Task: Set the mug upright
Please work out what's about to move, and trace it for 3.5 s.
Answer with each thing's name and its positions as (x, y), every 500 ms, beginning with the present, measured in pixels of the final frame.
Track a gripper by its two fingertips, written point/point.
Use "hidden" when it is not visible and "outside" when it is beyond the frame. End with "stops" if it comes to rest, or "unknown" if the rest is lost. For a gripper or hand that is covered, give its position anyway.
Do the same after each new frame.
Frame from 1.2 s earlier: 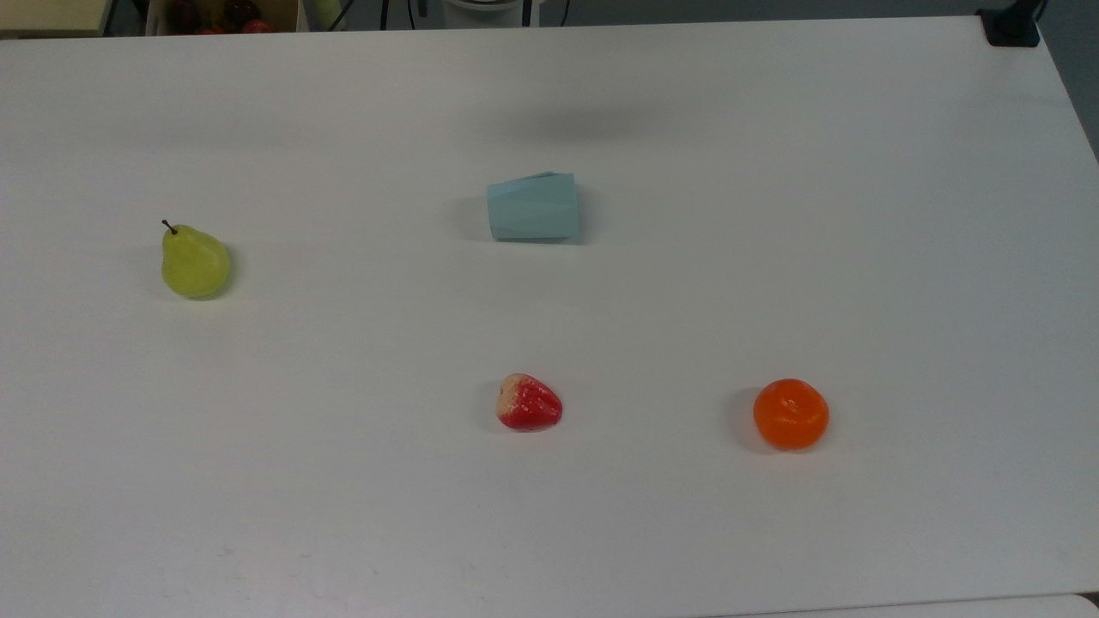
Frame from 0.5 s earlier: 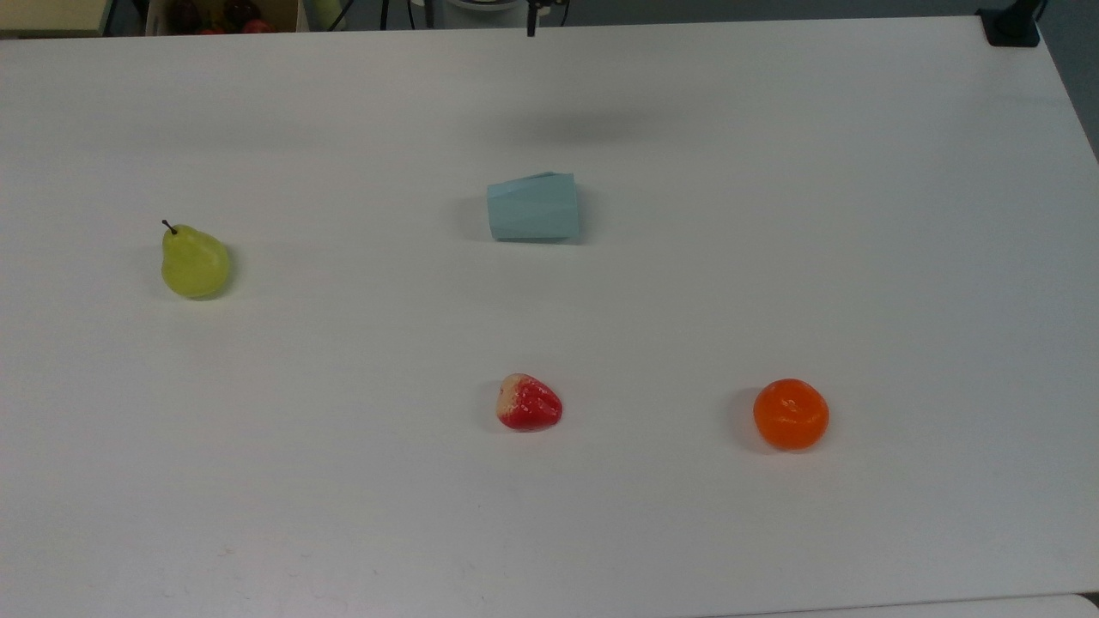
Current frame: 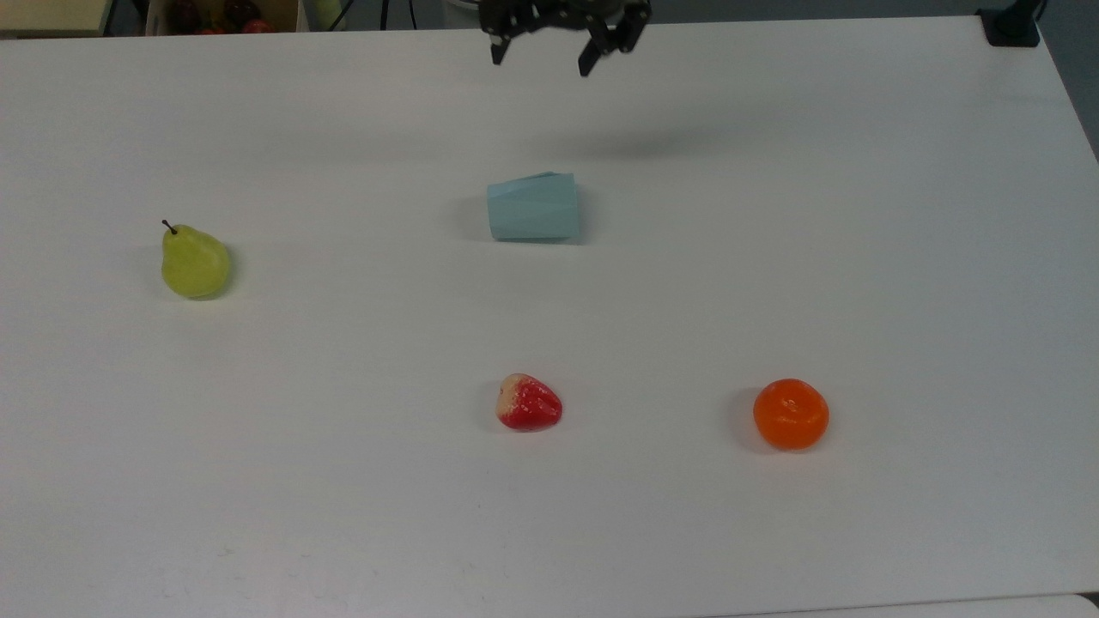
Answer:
light blue faceted mug: (534, 208) (534, 208) (534, 209) (526, 207) (513, 199) (540, 195) (582, 226) (592, 232)
gripper: (496, 58)/(576, 69) (547, 134)/(604, 153) (528, 177)/(572, 197) (513, 189)/(531, 198) (496, 178)/(498, 179) (505, 167)/(508, 168) (550, 217)/(554, 217) (553, 230)/(568, 225)

